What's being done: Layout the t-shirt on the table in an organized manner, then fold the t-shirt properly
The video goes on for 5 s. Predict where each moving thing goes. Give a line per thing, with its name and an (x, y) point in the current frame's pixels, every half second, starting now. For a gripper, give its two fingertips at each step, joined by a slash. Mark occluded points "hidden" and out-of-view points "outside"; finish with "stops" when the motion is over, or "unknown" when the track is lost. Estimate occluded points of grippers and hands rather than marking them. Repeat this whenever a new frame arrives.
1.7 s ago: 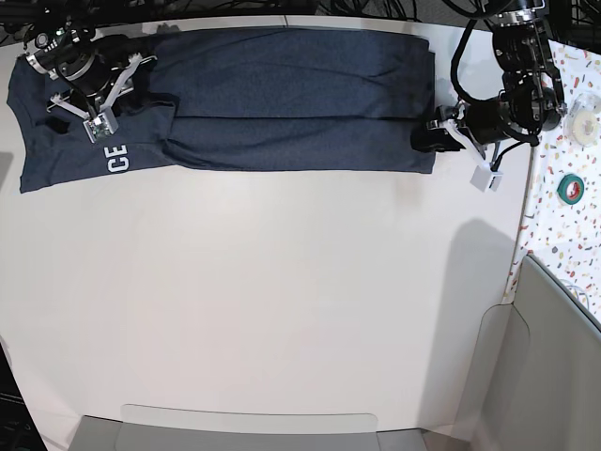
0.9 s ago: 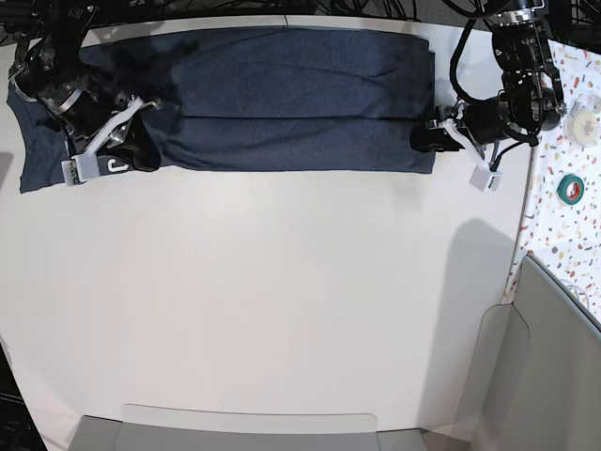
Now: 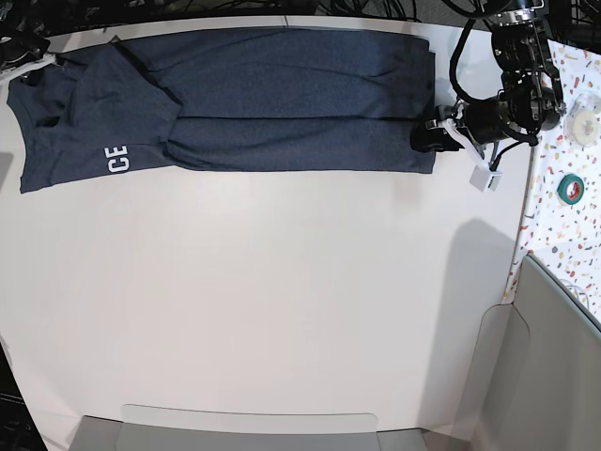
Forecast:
robot's left gripper: (423, 142)/(412, 142) (466, 153)/(454, 154) (462, 109)/(451, 113) (453, 95)/(445, 103) (431, 96)/(423, 106) (430, 100)/(424, 114) (431, 100)/(421, 116) (419, 101)/(410, 117) (439, 113)/(424, 127) (414, 106)/(398, 117) (400, 95)/(384, 105)
robot's right gripper: (40, 73)/(40, 73) (36, 84)/(36, 84) (82, 123)/(82, 123) (94, 129)/(93, 129) (107, 136)/(107, 136) (107, 153)/(106, 152) (107, 154)/(106, 154) (107, 156)/(106, 156) (107, 156)/(106, 156) (107, 158)/(106, 158) (110, 161)/(109, 160)

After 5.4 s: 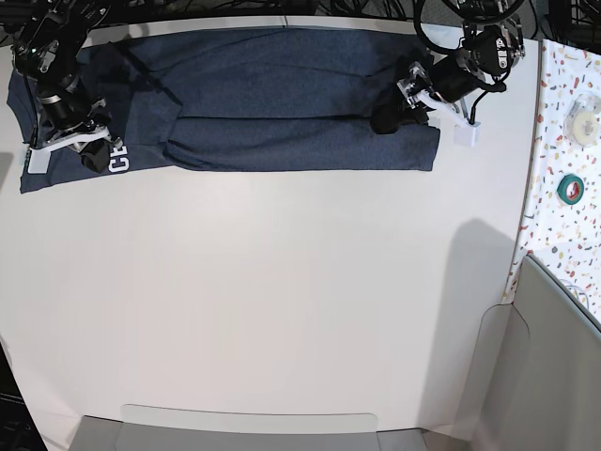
navy blue t-shirt: (224, 102) (223, 101) (214, 99) (185, 101) (166, 102) (154, 103) (150, 103) stops
robot's left gripper: (387, 95)/(370, 104) (380, 94)/(379, 94) (377, 115)/(376, 115) (301, 127)/(301, 127) (237, 129)/(237, 128) (202, 117)/(201, 116) (166, 109)/(165, 108) (167, 117)/(166, 117) (169, 134)/(150, 117) (135, 111)/(118, 92) (221, 198)/(216, 193)
robot's right gripper: (110, 161)/(109, 161) (108, 161)/(108, 160) (79, 168)/(78, 167) outside outside (1, 108)/(1, 108) (6, 106)/(6, 106) (16, 101)/(16, 101) (16, 101)/(16, 101) (17, 101)/(16, 101) (24, 96)/(24, 96)

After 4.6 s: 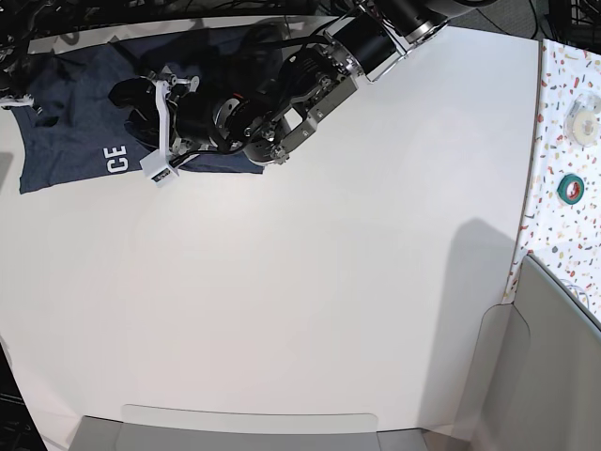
robot's left gripper: (131, 114)/(114, 94) (253, 185)/(253, 184) (300, 145)/(300, 145) (271, 112)/(270, 112) (236, 92)/(235, 91) (217, 108)/(217, 108) (264, 139)/(264, 139) (244, 138)/(243, 138) (235, 136)/(235, 136) (207, 79)/(207, 78) (202, 107)/(202, 106)
robot's right gripper: (21, 97)/(20, 97) (25, 97)/(25, 96) (24, 102)/(24, 102) (24, 102)/(24, 102) (24, 102)/(24, 102) (25, 102)/(24, 102) (24, 103)/(24, 102) (24, 102)/(24, 102) (24, 102)/(24, 102) (25, 102)/(25, 101) (36, 99)/(36, 99)

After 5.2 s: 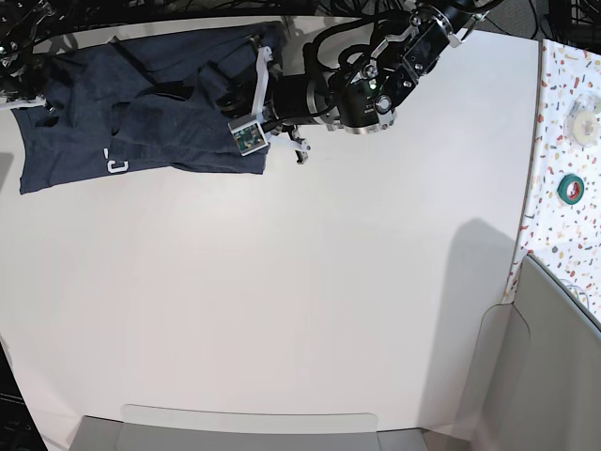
robot's left gripper: (226, 107)/(224, 102) (233, 90)/(226, 70) (219, 95)/(214, 74) (221, 85)/(218, 65) (221, 81)/(219, 63) (201, 89)/(201, 87) (187, 47)/(187, 45) (135, 25)/(136, 23) (142, 32)/(142, 30) (138, 79)/(138, 77) (139, 83)/(138, 62)

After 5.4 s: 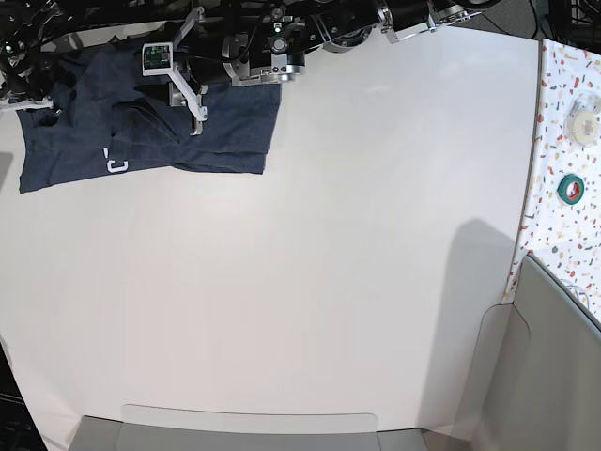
robot's left gripper: (141, 87)/(140, 62) (167, 114)/(159, 89) (180, 109)/(173, 85) (183, 107)/(176, 84) (188, 106)/(180, 83) (188, 105)/(180, 82) (189, 101)/(182, 78) (189, 102)/(182, 79) (189, 102)/(182, 79) (189, 106)/(182, 82) (314, 130)/(309, 126)
robot's right gripper: (44, 101)/(44, 101) (22, 127)/(20, 124) (2, 149)/outside (29, 137)/(18, 131) (34, 135)/(18, 125) (37, 150)/(24, 140) (40, 149)/(24, 136) (51, 147)/(33, 137) (59, 133)/(39, 126) (58, 123)/(56, 123) (71, 125)/(69, 125)

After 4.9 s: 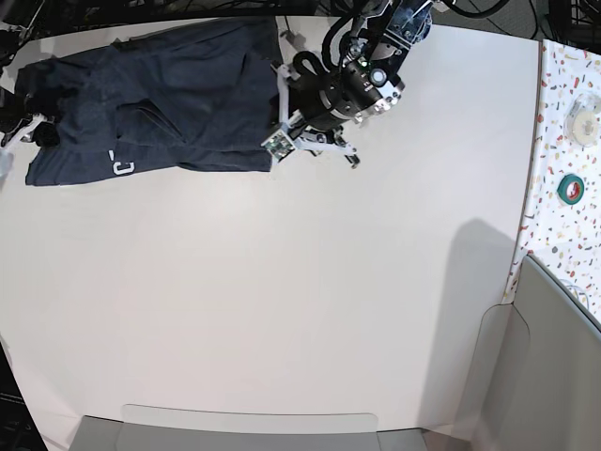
navy blue t-shirt: (153, 101) (183, 98) (221, 101) (252, 106) stops
robot's left gripper: (285, 138)/(275, 127) (336, 99)/(335, 98) (325, 87)/(325, 86) (321, 90)/(321, 90) (323, 98)/(323, 97) (328, 103)/(327, 102) (348, 115)/(348, 114) (354, 115)/(353, 115) (352, 115)/(352, 114) (350, 116)/(349, 116) (363, 125)/(362, 124)
robot's right gripper: (64, 127)/(62, 127) (94, 138)/(91, 139) (195, 140)/(192, 142) (276, 125)/(274, 128) (276, 112)/(274, 115) (293, 104)/(278, 136) (333, 144)/(316, 183) (226, 251)/(206, 264) (198, 166)/(198, 166) (325, 121)/(325, 121) (240, 178)/(240, 178)

